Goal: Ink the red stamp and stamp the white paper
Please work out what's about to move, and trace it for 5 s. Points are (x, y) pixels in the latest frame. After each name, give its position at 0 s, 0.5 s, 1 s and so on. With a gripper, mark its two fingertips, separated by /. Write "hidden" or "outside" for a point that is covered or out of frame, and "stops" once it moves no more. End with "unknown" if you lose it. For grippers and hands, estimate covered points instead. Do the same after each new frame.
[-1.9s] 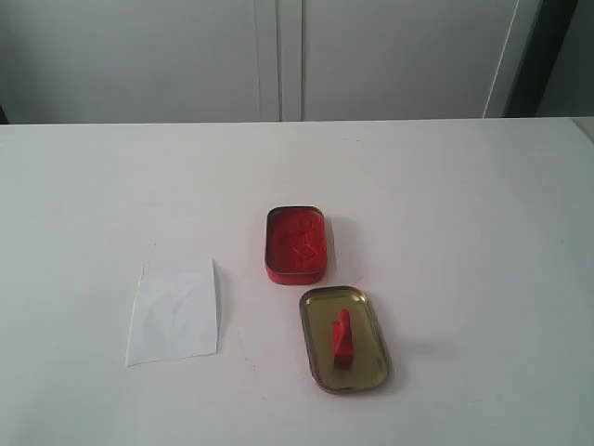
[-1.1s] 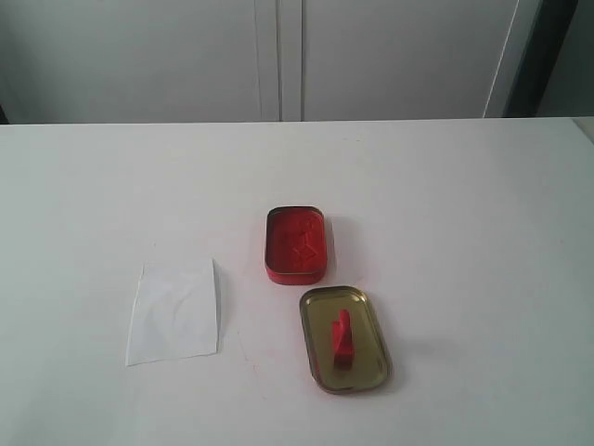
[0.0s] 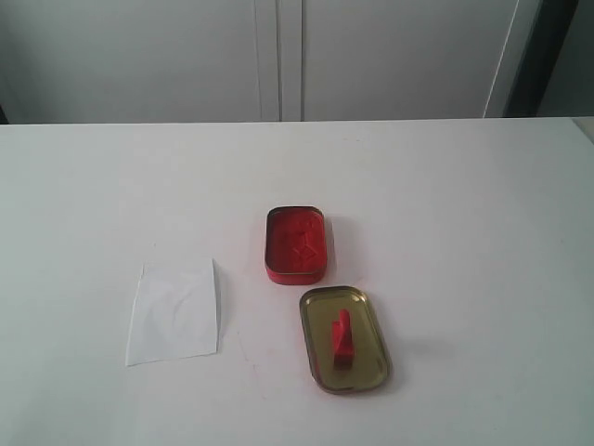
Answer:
robot's right gripper: outside outside outside outside outside outside (587, 168)/(587, 169) (464, 236)/(464, 236) (373, 278)/(373, 278) (341, 324)/(341, 324) (345, 309)/(346, 309)

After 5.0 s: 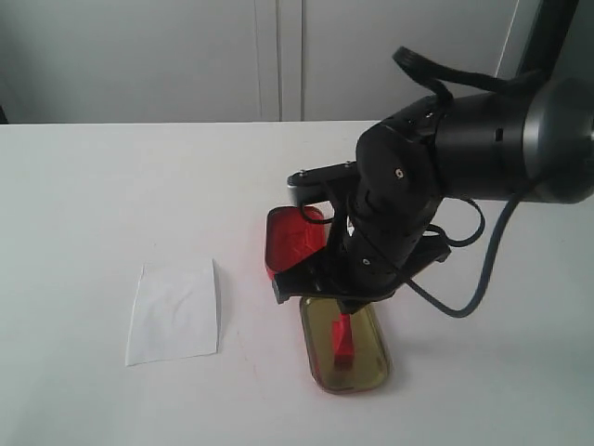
red stamp: (343, 340) (343, 340) (344, 343) (332, 294) (320, 245) (307, 196) (302, 216) (296, 236) (294, 244) (294, 244) (293, 233)
robot's right gripper: (345, 309)/(346, 309) (328, 327)/(356, 321) (335, 340)/(351, 337) (335, 332)/(348, 329) (303, 252)/(316, 251) (301, 198)/(312, 196) (288, 242)/(299, 240) (287, 253)/(298, 251) (288, 256)/(299, 254) (287, 252)/(297, 250) (286, 240)/(295, 239)

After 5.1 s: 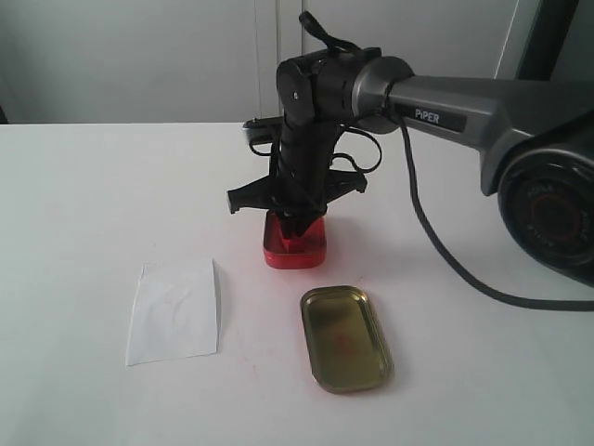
red stamp: (292, 230) (293, 230) (293, 230) (294, 230) (296, 225) (295, 218) (293, 216) (266, 227) (217, 249) (172, 272) (162, 284)
robot's right gripper: (285, 235)/(294, 233) (285, 234)/(295, 232) (285, 234)/(295, 232) (285, 234)/(295, 232) (289, 233)/(298, 231) (287, 219)/(296, 217) (287, 217)/(296, 215) (267, 227)/(277, 224) (214, 246)/(224, 242) (159, 269)/(170, 264) (158, 290)/(168, 285)

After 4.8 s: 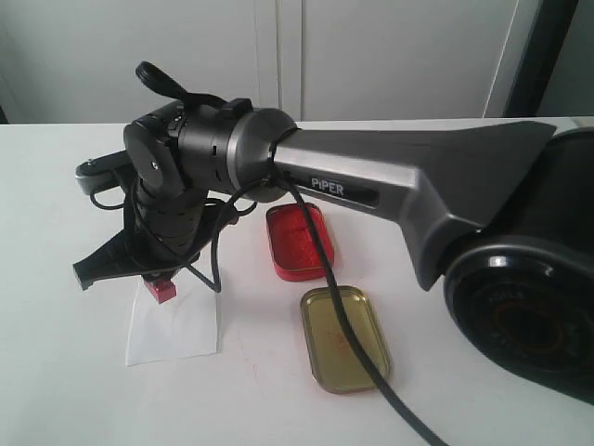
red stamp: (160, 282) (166, 287) (172, 291) (176, 295) stops
robot's right gripper: (154, 280)/(165, 275) (159, 289)/(170, 284) (171, 295)/(181, 290) (179, 307)/(189, 303) (182, 314)/(191, 308) (182, 315)/(192, 310) (181, 315)/(191, 310) (179, 312)/(189, 307) (178, 308)/(188, 303) (175, 301)/(185, 297) (177, 300)/(187, 296)

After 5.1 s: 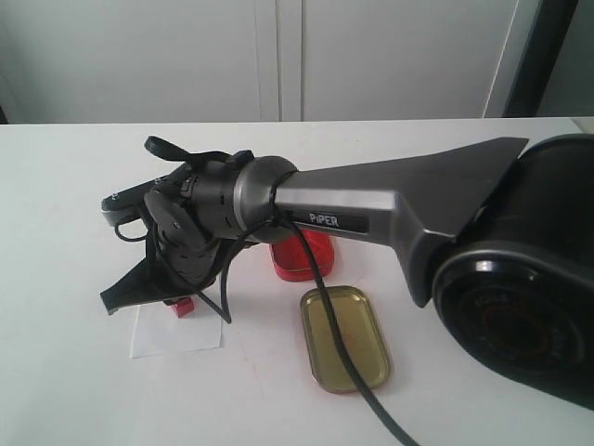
red stamp: (181, 298) (184, 302) (179, 290) (173, 271) (175, 277) (198, 303) (212, 350) (209, 368) (208, 378) (210, 376) (216, 371)
robot's right gripper: (177, 300)/(187, 295) (177, 299)/(188, 294) (172, 291)/(182, 286) (162, 259)/(172, 255) (169, 275)/(180, 273) (196, 299)/(207, 298) (201, 348)/(210, 347) (196, 369)/(205, 370) (197, 374)/(206, 376) (195, 370)/(213, 374) (192, 336)/(224, 343)

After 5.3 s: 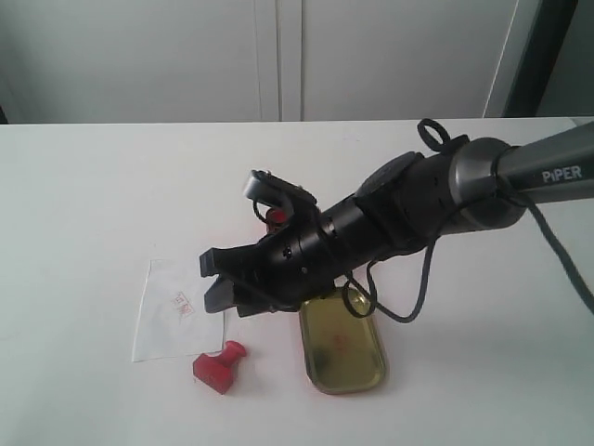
robot's right gripper: (201, 306)/(233, 311) (246, 310)/(246, 310) (311, 260)/(312, 260) (385, 241)/(385, 241) (447, 253)/(447, 253) (471, 247)/(471, 247) (501, 219)/(501, 219) (545, 227)/(545, 227) (586, 238)/(586, 238) outside outside

